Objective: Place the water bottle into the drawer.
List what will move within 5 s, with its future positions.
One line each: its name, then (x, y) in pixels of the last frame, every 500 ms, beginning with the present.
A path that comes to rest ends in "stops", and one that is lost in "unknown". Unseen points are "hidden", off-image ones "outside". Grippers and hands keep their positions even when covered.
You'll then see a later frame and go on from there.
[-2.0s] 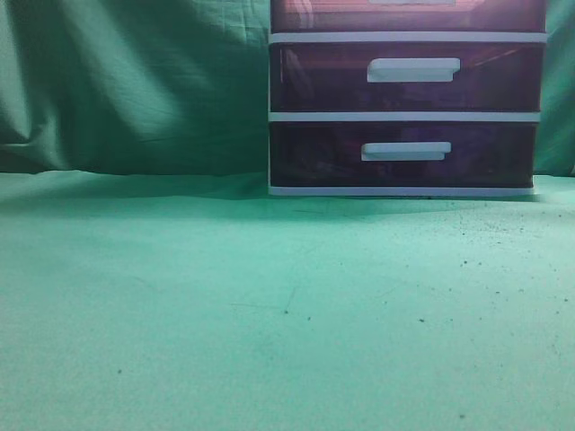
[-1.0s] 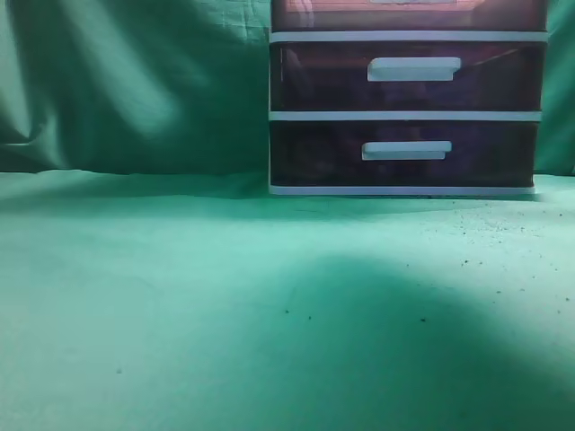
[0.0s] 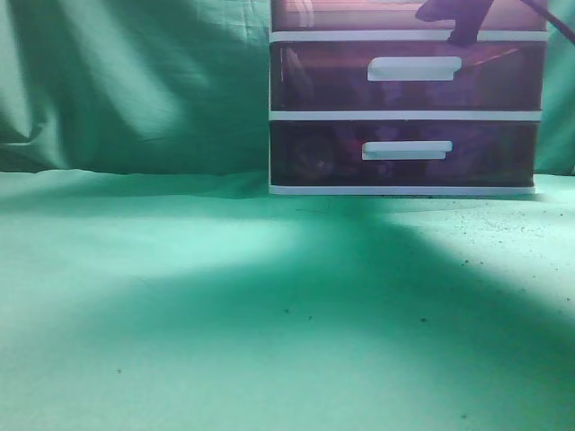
purple plastic drawer cabinet: (406, 81) (410, 79) (420, 76) (426, 74) stops
translucent purple drawer: (408, 7) (413, 6) (425, 2) (433, 0) stops

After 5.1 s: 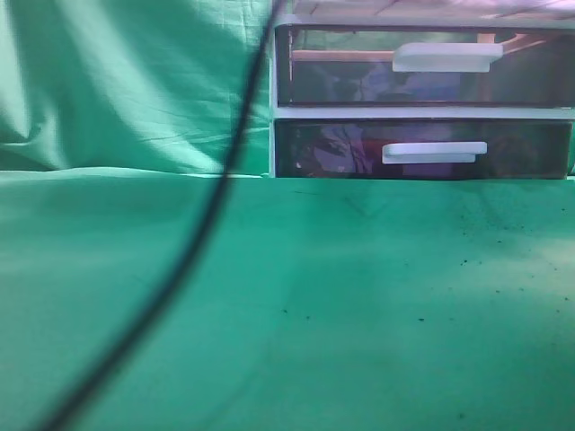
purple plastic drawer cabinet: (426, 74) (426, 74) (422, 74) (416, 76) (410, 77) stops
translucent purple drawer: (433, 0) (433, 0) (426, 1) (418, 2) (411, 4) stops

